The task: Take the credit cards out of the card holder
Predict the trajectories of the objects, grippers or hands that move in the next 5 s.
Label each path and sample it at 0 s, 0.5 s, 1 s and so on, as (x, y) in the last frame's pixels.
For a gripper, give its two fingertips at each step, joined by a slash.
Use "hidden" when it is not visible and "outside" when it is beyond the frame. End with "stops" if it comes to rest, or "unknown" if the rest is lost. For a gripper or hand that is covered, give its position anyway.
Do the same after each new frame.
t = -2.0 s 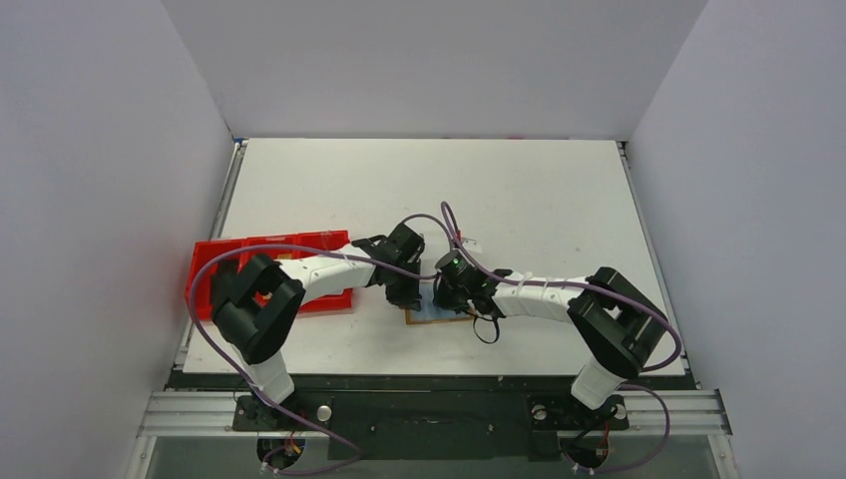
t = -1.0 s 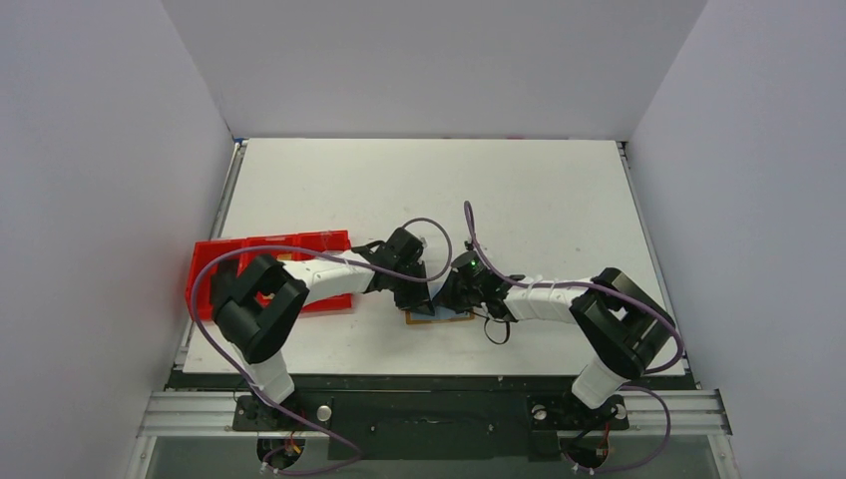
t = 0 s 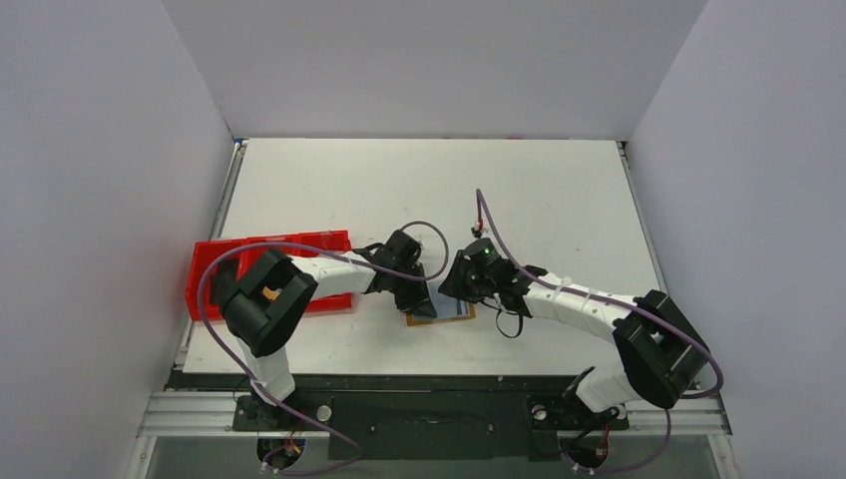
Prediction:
robot's left gripper: (433, 314)/(435, 314) (433, 314)/(435, 314) (432, 307)/(433, 306) (407, 277)/(409, 276) (382, 277)/(384, 277) (390, 283)/(392, 282) (420, 295)/(422, 295) (434, 297)/(440, 296) (439, 297)/(445, 296) (437, 299)/(443, 297) (432, 300)/(438, 299)
robot's right gripper: (441, 289)/(449, 291) (444, 288)/(462, 294) (437, 291)/(455, 297) (431, 288)/(448, 294) (406, 291)/(424, 295) (403, 290)/(420, 295) (428, 273)/(444, 279) (456, 293)/(460, 294) (462, 301)/(466, 301) stops

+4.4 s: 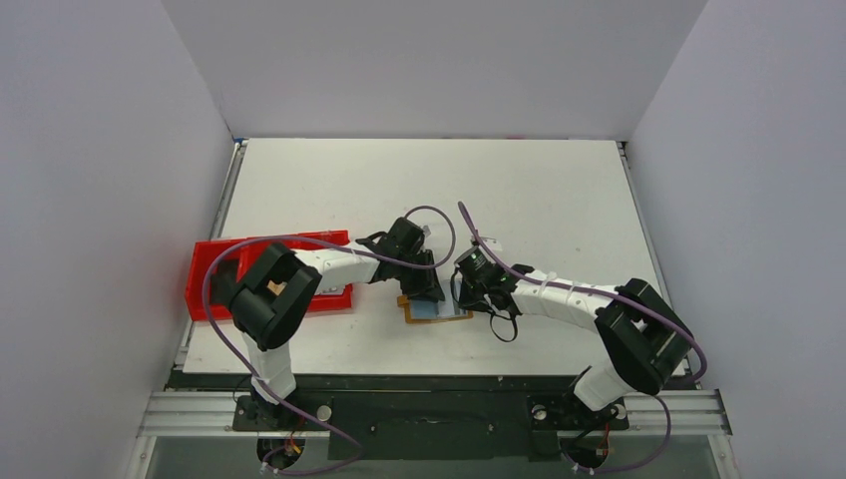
robot's left gripper: (437, 299)/(443, 297) (432, 300)/(438, 299) (435, 300)/(440, 299) (439, 299)/(440, 298) (432, 300)/(434, 299) (428, 301)/(429, 301) (422, 302)/(423, 301) (420, 302)/(423, 301) (421, 302)/(425, 301) (428, 301)/(432, 299) (428, 305)/(432, 304)

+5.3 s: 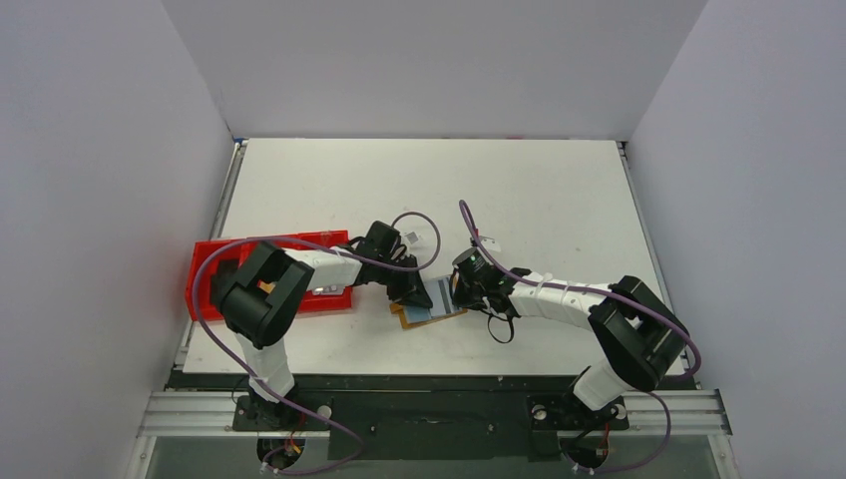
robot's left gripper: (430, 305)/(432, 304) (423, 304)/(425, 303) (418, 304)/(420, 304) (415, 305)/(416, 305) (411, 307)/(412, 306) (411, 306)/(412, 306) (416, 307)/(417, 306) stops
robot's right gripper: (453, 299)/(456, 300) (453, 299)/(455, 299) (450, 298)/(453, 299) (449, 297)/(451, 298) (449, 300)/(452, 301) (451, 301)/(454, 302) (441, 297)/(451, 298) (429, 305)/(442, 307) (428, 301)/(443, 304) (435, 301)/(446, 303) (439, 299)/(444, 300)

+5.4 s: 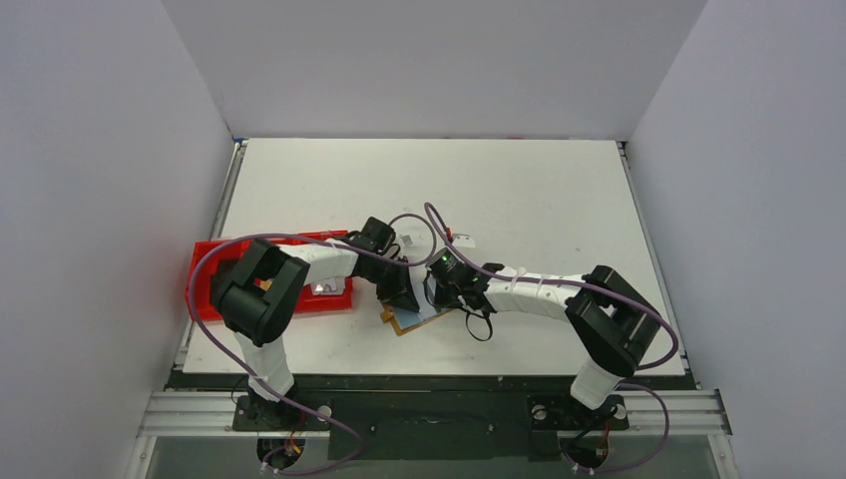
silver credit card with black stripe: (424, 299) (423, 298) (422, 298) (420, 298) (419, 298) (419, 297) (419, 297) (418, 297) (417, 299) (413, 303) (407, 307)
robot's left gripper: (417, 309)/(418, 309) (414, 310)/(416, 310) (413, 311)/(414, 310) (408, 312)/(409, 312) (405, 311)/(407, 311) (406, 313)/(409, 312) (414, 308)/(417, 307) (417, 311)/(420, 309) (419, 312)/(420, 312) (412, 318)/(413, 317) (401, 321)/(403, 320)

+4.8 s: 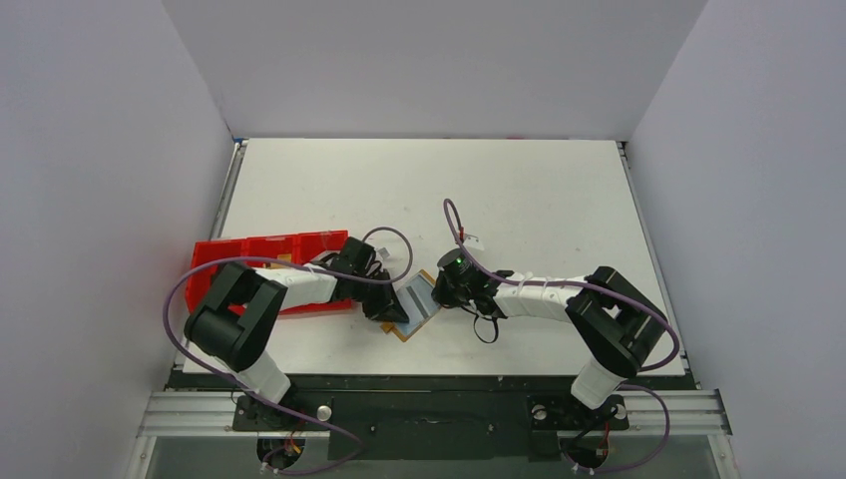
silver credit card with black stripe: (410, 306) (404, 308) (399, 309) (395, 308) (399, 301) (410, 276) (414, 263) (414, 258) (410, 262) (406, 260) (394, 261)
robot's left gripper: (406, 319)/(408, 319) (399, 321)/(400, 320) (395, 320)/(396, 320) (393, 318)/(394, 318) (397, 311)/(398, 310) (409, 287)/(410, 286) (413, 278)/(413, 277) (407, 270)/(411, 265) (404, 262)/(408, 257) (394, 257)/(397, 252) (395, 257)/(397, 254)
robot's right gripper: (435, 295)/(438, 296) (435, 295)/(437, 296) (435, 295)/(437, 295) (436, 295)/(446, 296) (433, 289)/(454, 293) (421, 279)/(436, 285) (422, 272)/(425, 275) (419, 269)/(420, 270) (413, 273)/(414, 275) (418, 270)/(418, 272) (400, 273)/(401, 275)

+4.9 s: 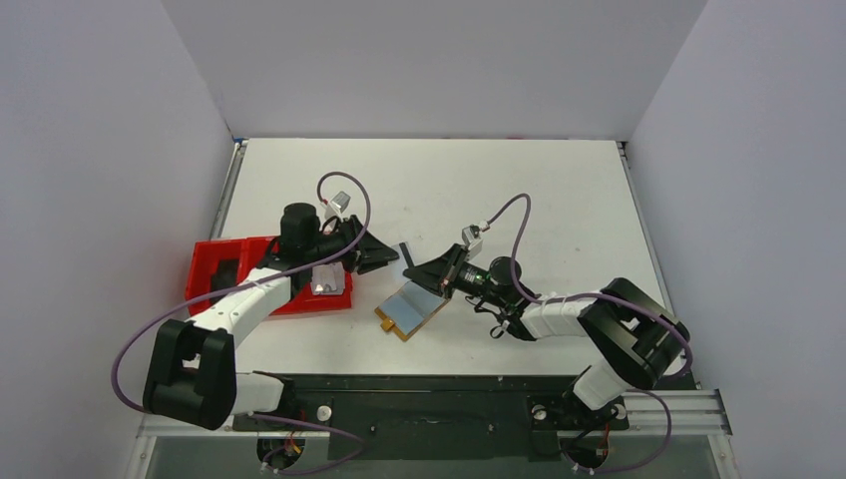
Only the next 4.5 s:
tan card holder with blue sleeves: (412, 306) (412, 306) (412, 306) (412, 306) (412, 306) (412, 306) (412, 306) (414, 307) (423, 312) (428, 315)
silver credit card with black stripe: (399, 259) (373, 267) (330, 270) stops
robot's left gripper: (395, 258)/(398, 254) (388, 263)/(389, 262) (327, 263)/(329, 262) (310, 268)/(311, 268) (313, 261)/(322, 259) (322, 250)/(332, 247) (336, 264)/(346, 261) (371, 284)/(378, 283) (404, 309)/(406, 309) (411, 307)/(413, 307)
robot's right gripper: (404, 271)/(404, 273) (397, 273)/(406, 286) (422, 277)/(446, 285) (434, 286)/(461, 292) (436, 288)/(464, 293) (412, 292)/(440, 288) (414, 305)/(436, 297) (423, 301)/(427, 300) (440, 313)/(444, 313) (428, 315)/(445, 316)

